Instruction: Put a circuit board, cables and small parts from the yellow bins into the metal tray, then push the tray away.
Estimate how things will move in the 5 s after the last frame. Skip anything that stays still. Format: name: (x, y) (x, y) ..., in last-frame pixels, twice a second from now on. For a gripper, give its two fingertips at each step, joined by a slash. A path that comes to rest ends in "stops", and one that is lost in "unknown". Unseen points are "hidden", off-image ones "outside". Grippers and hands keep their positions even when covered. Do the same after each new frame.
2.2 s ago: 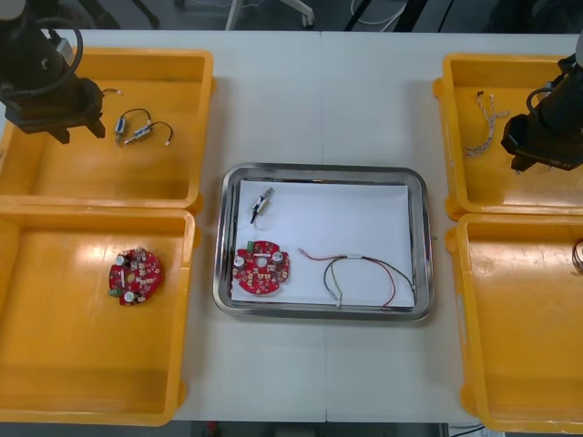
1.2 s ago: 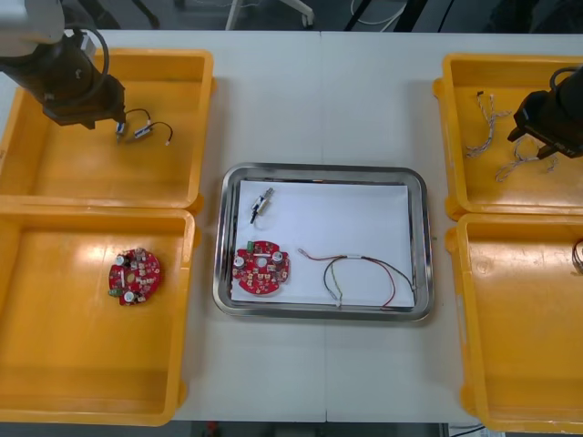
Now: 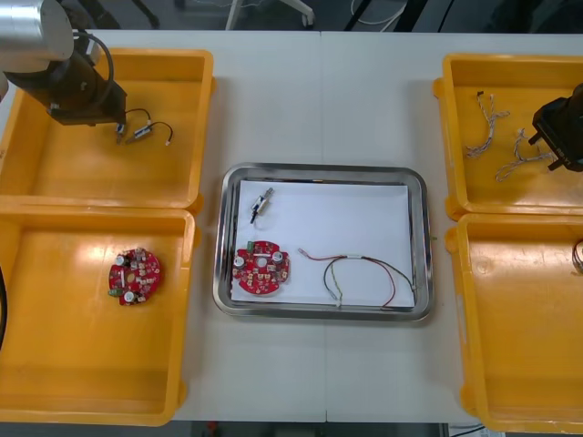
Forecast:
twisted white cable: (526, 157) (526, 157) (524, 157) (522, 159) (522, 164) (531, 163) (552, 151) (560, 130) (531, 125) (474, 160) (416, 195)
small blue solenoid with black lead: (127, 124) (127, 124) (127, 124) (127, 124) (127, 124) (125, 123) (122, 120) (111, 111) (104, 105) (128, 107) (153, 109)
left gripper: (94, 126)/(124, 124) (99, 126)/(128, 127) (101, 127)/(130, 127) (102, 127)/(130, 127) (105, 130)/(129, 132) (109, 132)/(125, 133) (112, 129)/(122, 130) (99, 121)/(109, 122) (90, 115)/(101, 116) (114, 118)/(126, 119) (139, 122)/(151, 123)
right gripper: (530, 143)/(550, 168) (529, 147)/(548, 172) (524, 149)/(540, 176) (520, 152)/(534, 179) (524, 162)/(531, 173) (535, 159)/(540, 166) (559, 144)/(565, 150) (571, 121)/(577, 127) (541, 121)/(547, 127) (481, 159)/(487, 165) (421, 198)/(427, 204)

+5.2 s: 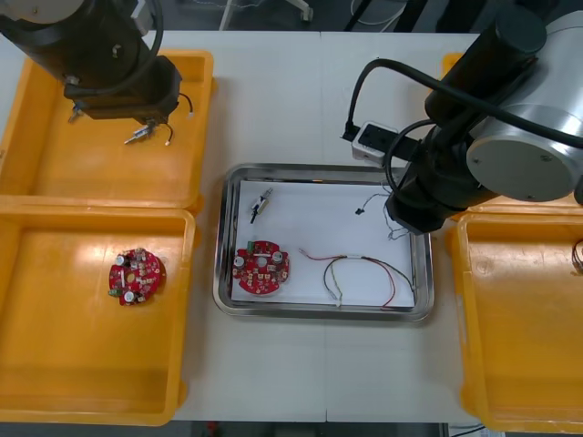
twisted white cable: (394, 209) (384, 211) (375, 212) (366, 213) stops
small blue solenoid with black lead: (162, 110) (164, 110) (166, 111) (169, 111) (169, 111) (170, 112) (179, 122) (213, 151) (261, 187) (279, 198) (287, 206)
left gripper: (148, 123)/(161, 124) (151, 123)/(163, 124) (153, 123)/(165, 124) (155, 124)/(168, 125) (155, 124)/(168, 125) (156, 124)/(169, 125) (165, 134)/(178, 135) (200, 161)/(212, 162) (250, 194)/(261, 195) (270, 206)/(280, 207) (278, 210)/(288, 211)
right gripper: (397, 213)/(403, 219) (388, 214)/(393, 220) (378, 214)/(384, 221) (369, 215)/(374, 221) (374, 208)/(386, 227) (392, 193)/(413, 212) (434, 170)/(463, 184) outside outside outside outside

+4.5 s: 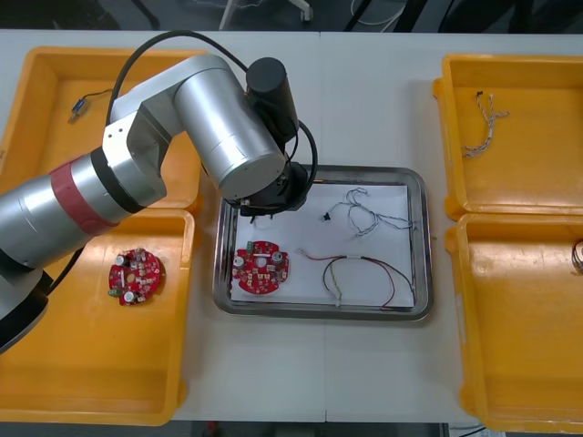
small blue solenoid with black lead: (279, 198) (287, 206) stops
left gripper: (270, 206)/(280, 207) (278, 210)/(288, 211) (277, 212)/(291, 213) (269, 210)/(298, 212) (219, 192)/(255, 190) (159, 170)/(199, 163) (94, 165)/(136, 155) (40, 182)/(83, 175) (7, 204)/(54, 198) (0, 217)/(44, 212) (0, 225)/(44, 219)
right gripper: outside outside outside outside outside outside (418, 277)/(456, 296) (366, 308)/(391, 333) (335, 326)/(345, 361) (321, 319)/(325, 359) (318, 312)/(320, 352)

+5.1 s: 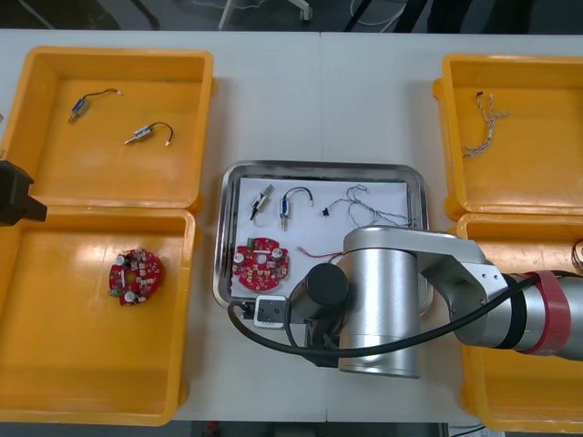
twisted white cable: (365, 209) (363, 202) (363, 201) (363, 201) (363, 201) (364, 200) (366, 199) (367, 195) (358, 187) (356, 159) (365, 119)
small blue solenoid with black lead: (289, 206) (287, 199) (287, 199) (287, 198) (287, 198) (289, 197) (290, 195) (291, 191) (284, 185) (283, 160) (298, 124)
metal tray: (322, 239) (321, 229) (321, 229) (322, 229) (322, 228) (323, 227) (324, 225) (325, 221) (318, 213) (319, 186) (331, 149)
round red circuit board: (261, 264) (260, 258) (260, 258) (261, 258) (261, 257) (262, 255) (263, 254) (264, 249) (258, 243) (261, 218) (273, 177)
small silver part with black tip: (261, 200) (259, 195) (259, 195) (259, 195) (259, 194) (261, 193) (263, 191) (264, 187) (257, 182) (256, 160) (271, 123)
red, black and yellow cable: (358, 272) (356, 263) (357, 262) (357, 261) (357, 261) (358, 260) (359, 259) (361, 255) (353, 246) (357, 215) (364, 178)
right gripper: (318, 310)/(320, 351) (317, 300)/(319, 341) (324, 301)/(326, 339) (325, 299)/(327, 329) (324, 297)/(326, 320) (324, 297)/(326, 314) (324, 297)/(326, 308) (325, 293)/(327, 302) (321, 281)/(322, 290) (330, 253)/(332, 262) (334, 211)/(335, 220)

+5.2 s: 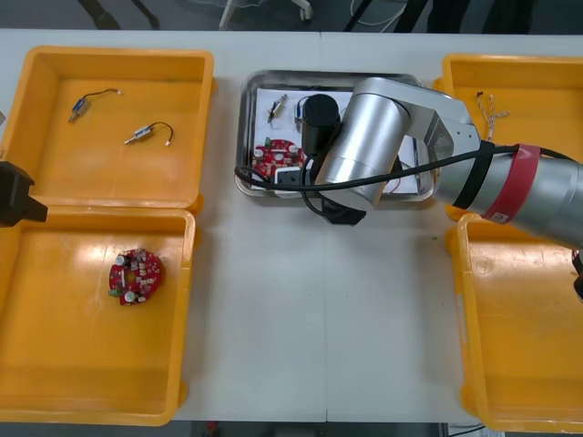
twisted white cable: (368, 103) (368, 94) (366, 83) (368, 75) (371, 70) stops
small blue solenoid with black lead: (303, 109) (302, 91) (301, 79) (303, 70) (305, 65) stops
metal tray: (335, 134) (334, 116) (330, 101) (332, 92) (333, 86) stops
round red circuit board: (278, 160) (276, 140) (274, 125) (277, 114) (279, 107) stops
small silver part with black tip: (277, 107) (275, 88) (274, 76) (278, 66) (281, 60) stops
red, black and yellow cable: (366, 164) (363, 145) (361, 130) (362, 121) (363, 117) (363, 117) hidden hidden (363, 117) stops
right gripper: (335, 195)/(337, 203) (332, 175)/(334, 183) (329, 159)/(330, 167) (330, 148)/(331, 157) (331, 143)/(333, 151) (332, 144)/(334, 154) (345, 150)/(348, 159) (375, 159)/(380, 167) (405, 169)/(413, 176) (477, 175)/(483, 183) (578, 203)/(581, 214)

